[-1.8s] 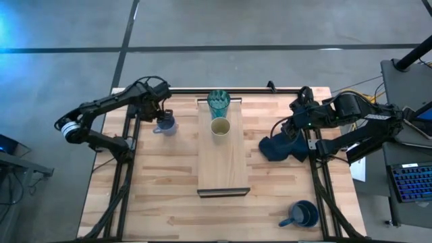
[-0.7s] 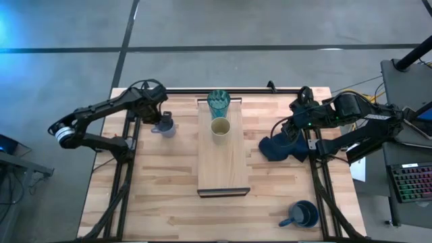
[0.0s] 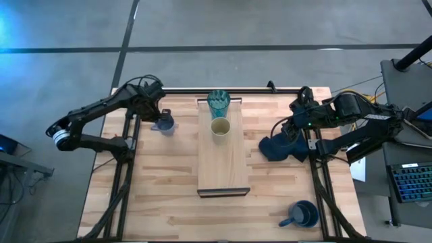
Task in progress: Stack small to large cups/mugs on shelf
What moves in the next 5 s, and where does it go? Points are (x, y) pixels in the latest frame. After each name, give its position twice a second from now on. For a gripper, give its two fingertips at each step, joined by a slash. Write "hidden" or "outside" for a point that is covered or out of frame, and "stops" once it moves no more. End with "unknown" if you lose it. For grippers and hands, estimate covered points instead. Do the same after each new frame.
lavender mug: (165, 126) (175, 135) (184, 145) (193, 149) (207, 154) (212, 153) (216, 152) (219, 151) stops
robot's left gripper: (157, 122)/(157, 122) (158, 125)/(158, 125) (173, 137)/(173, 137) (183, 141)/(183, 141) (196, 149)/(196, 149) (206, 148)/(206, 148) (209, 146)/(209, 146) (209, 144)/(210, 144) (209, 142)/(211, 143) (188, 132)/(190, 133) (176, 137)/(177, 138)
robot's right gripper: (282, 124)/(288, 120) (283, 121)/(288, 117) (284, 115)/(289, 111) (284, 115)/(289, 111) (284, 115)/(290, 111) (289, 110)/(295, 106) (289, 110)/(295, 106) (289, 110)/(295, 106) (289, 110)/(295, 106) (291, 127)/(295, 123) (299, 162)/(304, 158)

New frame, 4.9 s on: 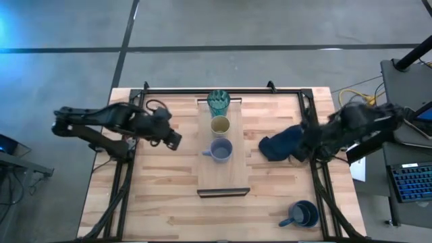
robot's left gripper: (176, 134)/(178, 135) (177, 142)/(178, 143) (177, 143)/(178, 144) (178, 151)/(179, 152) (187, 146)/(187, 147) (191, 147)/(192, 148) (192, 155)/(192, 156) (185, 157)/(185, 159) stops
robot's right gripper: (297, 152)/(302, 149) (302, 183)/(304, 178) (291, 172)/(295, 168) (288, 169)/(291, 166) (291, 172)/(294, 169) (308, 173)/(310, 169) (319, 191)/(321, 188) (313, 202)/(314, 198) (310, 205)/(312, 202) (308, 207)/(310, 204) (307, 209)/(309, 206)

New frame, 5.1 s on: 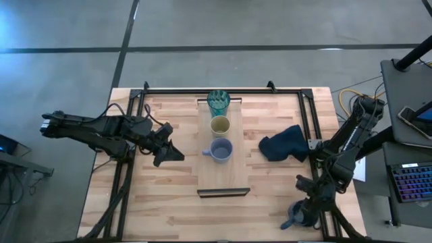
large dark blue mug: (302, 214) (302, 214) (302, 214) (302, 214) (302, 214) (302, 216) (297, 212) (283, 207) (270, 199) (252, 186) (235, 182)
robot's left gripper: (184, 157)/(184, 158) (184, 157)/(184, 158) (184, 156)/(185, 157) (185, 156)/(185, 157) (185, 155)/(185, 156) (186, 154)/(187, 155) (187, 156)/(187, 157) (189, 159)/(189, 160) (187, 156)/(187, 157) (184, 152)/(185, 153) (178, 150)/(178, 151)
robot's right gripper: (307, 211)/(309, 208) (304, 210)/(306, 207) (310, 202)/(313, 197) (306, 207)/(310, 200) (307, 206)/(309, 201) (312, 205)/(312, 205) (310, 201)/(310, 201) (295, 195)/(295, 195) (285, 188)/(285, 188) (270, 174)/(270, 173) (245, 169)/(245, 168)

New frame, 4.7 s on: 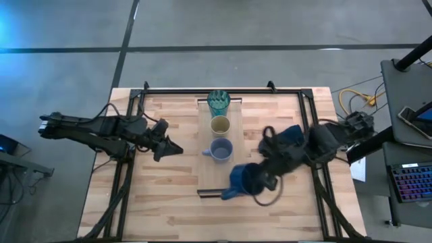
large dark blue mug: (245, 180) (232, 180) (226, 174) (225, 173) stops
robot's left gripper: (183, 150)/(183, 151) (176, 148)/(176, 149) (174, 149)/(174, 151) (172, 150)/(172, 152) (171, 150)/(172, 152) (172, 151)/(172, 152) (171, 151)/(172, 152) (172, 151)/(172, 152) (174, 149)/(174, 151) (144, 156)/(140, 158) (156, 156)/(153, 158)
robot's right gripper: (259, 167)/(259, 166) (242, 169)/(242, 168) (239, 160)/(239, 160) (235, 159)/(236, 159) (238, 159)/(238, 159) (239, 160)/(239, 160) (235, 159)/(236, 158) (231, 160)/(235, 157) (227, 136)/(229, 132) (249, 141)/(248, 137) (240, 140)/(239, 136)

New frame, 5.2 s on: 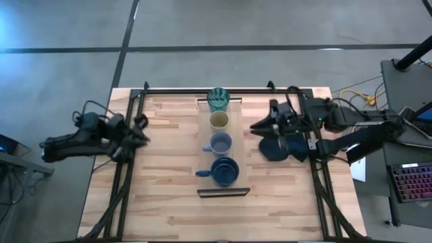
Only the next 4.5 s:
robot's left gripper: (156, 144)/(154, 146) (158, 147)/(156, 149) (164, 162)/(162, 163) (165, 165)/(163, 166) (168, 167)/(166, 169) stops
robot's right gripper: (249, 127)/(249, 124) (260, 132)/(260, 129) (269, 135)/(268, 132) (271, 140)/(271, 138) (269, 144)/(269, 142) stops

